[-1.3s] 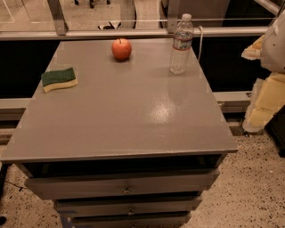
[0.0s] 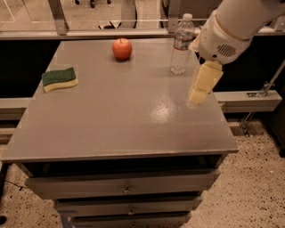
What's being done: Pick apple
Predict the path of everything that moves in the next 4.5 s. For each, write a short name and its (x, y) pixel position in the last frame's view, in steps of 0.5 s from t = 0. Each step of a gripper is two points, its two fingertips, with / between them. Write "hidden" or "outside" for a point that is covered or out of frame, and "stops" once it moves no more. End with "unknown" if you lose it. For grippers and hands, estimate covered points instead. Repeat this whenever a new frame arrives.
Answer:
robot gripper: (191, 106)/(190, 48) (164, 94)/(167, 45) (155, 90)/(160, 45) (147, 82)/(153, 37) (136, 71)/(147, 33) (129, 65)/(141, 32) (123, 62)/(136, 33) (116, 61)/(128, 37) (112, 58)/(122, 40) (112, 54)/(119, 41)

